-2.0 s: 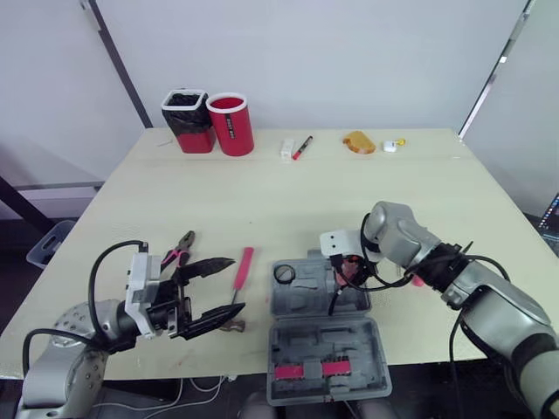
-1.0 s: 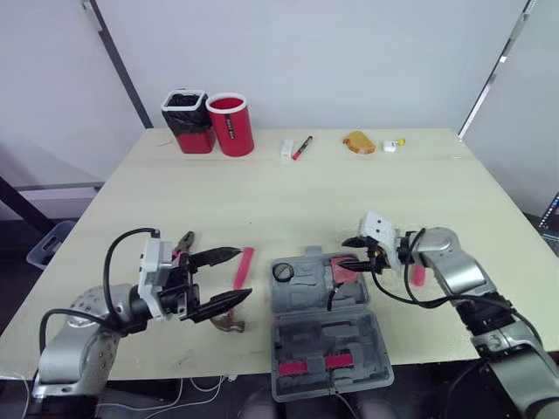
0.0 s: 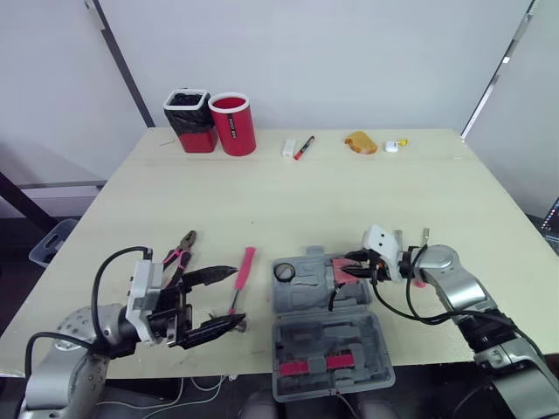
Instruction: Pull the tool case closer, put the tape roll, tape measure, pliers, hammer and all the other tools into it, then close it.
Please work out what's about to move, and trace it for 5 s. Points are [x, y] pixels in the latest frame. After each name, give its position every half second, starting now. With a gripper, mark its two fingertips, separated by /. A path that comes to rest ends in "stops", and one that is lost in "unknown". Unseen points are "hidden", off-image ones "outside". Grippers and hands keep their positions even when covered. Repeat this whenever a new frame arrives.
pink and black pliers: [175, 261] [175, 261] [175, 261] [175, 261] [175, 261] [177, 260] [179, 260] [180, 260] [192, 257] [221, 253] [250, 248]
left gripper: [238, 270]/[246, 315] [251, 247]/[263, 290] [250, 253]/[263, 291] [200, 283]/[217, 311] [166, 284]/[189, 302] [162, 258]/[187, 264] [169, 251]/[195, 255] [175, 254]/[198, 257] [189, 253]/[205, 259] [223, 246]/[229, 260] [258, 239]/[253, 261]
right gripper: [344, 256]/[341, 268] [347, 264]/[342, 275] [347, 260]/[341, 271] [431, 289]/[415, 311] [462, 293]/[442, 324] [405, 257]/[391, 298] [375, 240]/[365, 286] [373, 240]/[363, 286] [360, 239]/[350, 284] [326, 233]/[316, 275] [293, 226]/[282, 266]

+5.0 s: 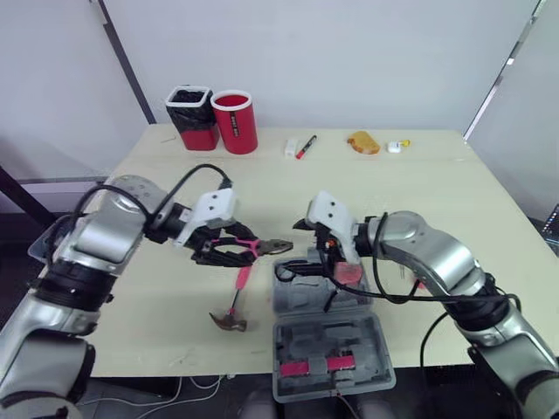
grey tool case: [329, 326] [329, 326] [328, 326] [328, 326] [328, 326] [328, 326] [328, 326] [328, 326] [328, 326] [323, 328] [319, 330]
pink tape measure: [348, 272] [348, 272] [348, 272] [348, 272] [346, 271] [345, 270] [345, 270] [345, 270] [345, 270] [340, 272] [335, 274]
pink and black pliers: [250, 248] [257, 249] [259, 250] [301, 264] [312, 278] [323, 292] [321, 295] [316, 296] [311, 296] [305, 298] [301, 300]
thin clear tester screwdriver: [401, 253] hidden hidden [401, 253] [400, 252] [399, 252] [398, 251] [398, 251] [398, 251] [391, 254] [385, 256]
pink-handled hammer: [238, 291] [238, 291] [238, 291] [238, 291] [238, 291] [238, 291] [238, 291] [238, 291] [238, 291] [233, 294] [228, 297]
black tape roll: [285, 271] [285, 271] [285, 271] [285, 271] [284, 271] [283, 271] [283, 271] [283, 271] [283, 271] [279, 275] [275, 278]
left gripper: [258, 239]/[253, 261] [267, 239]/[263, 261] [270, 240]/[266, 262] [279, 237]/[281, 273] [248, 250]/[249, 289] [218, 263]/[218, 304] [216, 266]/[215, 307] [220, 266]/[220, 308] [224, 266]/[224, 308] [227, 268]/[228, 309] [224, 273]/[227, 312]
right gripper: [293, 226]/[282, 266] [285, 234]/[273, 272] [278, 246]/[275, 258] [316, 258]/[314, 271] [328, 271]/[327, 282] [341, 285]/[340, 294] [335, 286]/[334, 294] [325, 282]/[324, 289] [315, 279]/[313, 285] [306, 281]/[304, 287] [313, 285]/[310, 292]

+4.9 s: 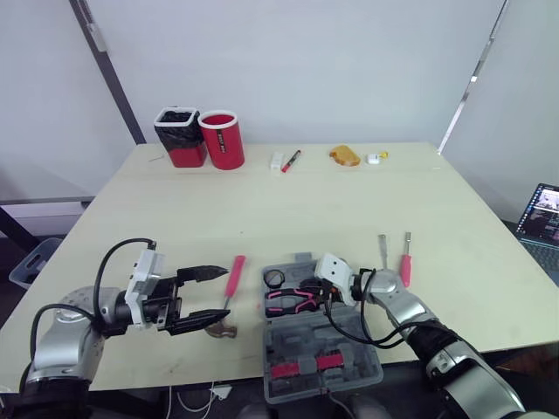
grey tool case: [318, 330] [321, 330] [325, 330] [325, 330] [325, 330] [325, 330] [325, 330] [323, 324] [321, 310] [323, 302] [322, 298]
pink tape measure: [335, 274] [338, 274] [341, 273] [341, 273] [341, 273] [341, 273] [341, 273] [343, 270] [343, 262] [343, 256] [343, 253]
pink and black pliers: [300, 300] [304, 300] [308, 299] [308, 299] [308, 299] [308, 299] [308, 299] [308, 295] [310, 284] [312, 277] [312, 274]
thin clear tester screwdriver: [383, 256] [389, 255] [395, 254] stops
black tape roll: [274, 278] [277, 277] [279, 276] [279, 276] [279, 276] [279, 276] [279, 276] [281, 271] [283, 261] [285, 255] [286, 253]
left gripper: [229, 271]/[231, 311] [204, 283]/[215, 315] [180, 296]/[199, 319] [195, 308]/[206, 321] [231, 312]/[231, 316] [266, 314]/[266, 318] [273, 320]/[273, 324] [276, 315]/[276, 318] [277, 302]/[277, 304] [281, 295]/[279, 297] [281, 291]/[279, 293]
right gripper: [300, 284]/[298, 289] [368, 288]/[359, 305] [437, 292]/[420, 321] [432, 299]/[419, 317] [395, 294]/[395, 298] [374, 301]/[374, 305] [364, 307]/[364, 311] [362, 306]/[362, 309] [360, 296]/[360, 299] [360, 289]/[360, 292] [359, 285]/[359, 288]

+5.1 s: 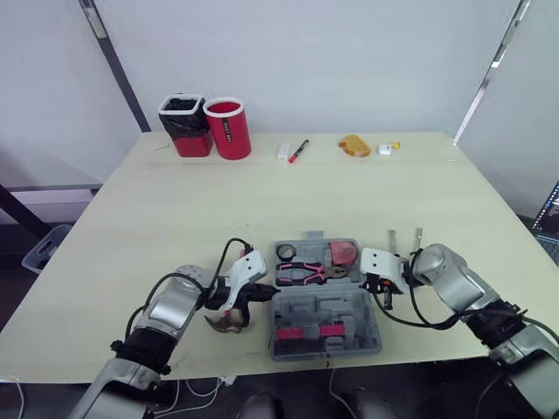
left gripper: [281, 290]/[279, 292] [281, 285]/[279, 288] [281, 283]/[279, 286] [268, 277]/[267, 279] [237, 274]/[243, 281] [200, 277]/[216, 292] [187, 275]/[208, 297] [213, 263]/[227, 293] [238, 251]/[247, 289] stops
right gripper: [359, 285]/[359, 287] [359, 281]/[359, 284] [359, 280]/[359, 283] [377, 275]/[377, 278] [415, 271]/[407, 280] [456, 270]/[437, 288] [466, 267]/[447, 286] [428, 259]/[428, 269] [389, 252]/[409, 252] [388, 252]/[400, 251] [391, 249]/[397, 249]

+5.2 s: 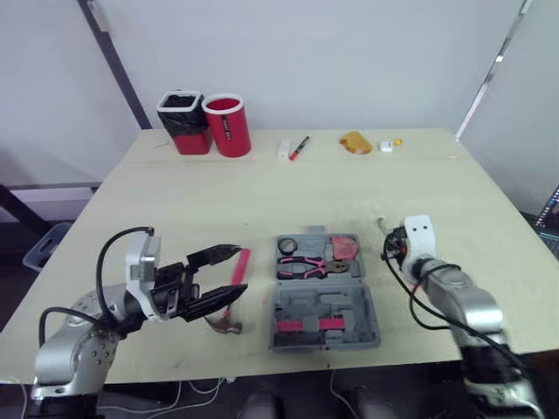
thin clear tester screwdriver: [390, 240] [330, 264] [319, 289] [311, 293] stops
left gripper: [242, 248]/[248, 285] [208, 260]/[206, 304] [206, 264]/[204, 310] [207, 266]/[204, 310] [215, 268]/[213, 314] [218, 271]/[218, 315] [214, 276]/[215, 319] [212, 277]/[213, 319] [207, 280]/[217, 311] [175, 307]/[196, 327] [171, 309]/[197, 324]
right gripper: [390, 247]/[397, 246] [335, 261]/[335, 266] [319, 286]/[319, 292] [310, 291]/[310, 296] [311, 284]/[309, 295] [305, 272]/[300, 291] [303, 283]/[303, 287] [307, 289]/[307, 292] [316, 284]/[316, 288] [420, 303]/[401, 323] [437, 301]/[417, 332]

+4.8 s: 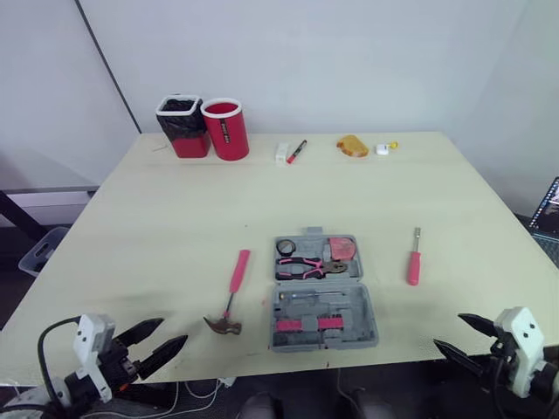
pink-handled hammer: [231, 292] [233, 292] [236, 291] [232, 291] [221, 293] [218, 294] [218, 294] [218, 294] [218, 294] [217, 294] [197, 292]
left gripper: [164, 319]/[188, 335] [182, 295]/[211, 308] [210, 299]/[233, 304] [221, 302]/[238, 302] [206, 303]/[223, 304] [198, 286]/[218, 297] [202, 252]/[217, 276] [208, 255]/[228, 267] [207, 280]/[228, 285] [210, 304]/[218, 306] [200, 298]/[207, 296]
right gripper: [457, 315]/[433, 340] [406, 280]/[393, 321] [388, 267]/[378, 312] [377, 260]/[369, 309] [376, 261]/[369, 310] [371, 257]/[363, 306] [368, 254]/[359, 303] [369, 255]/[360, 304] [370, 255]/[363, 303] [373, 254]/[366, 302] [375, 257]/[367, 306]

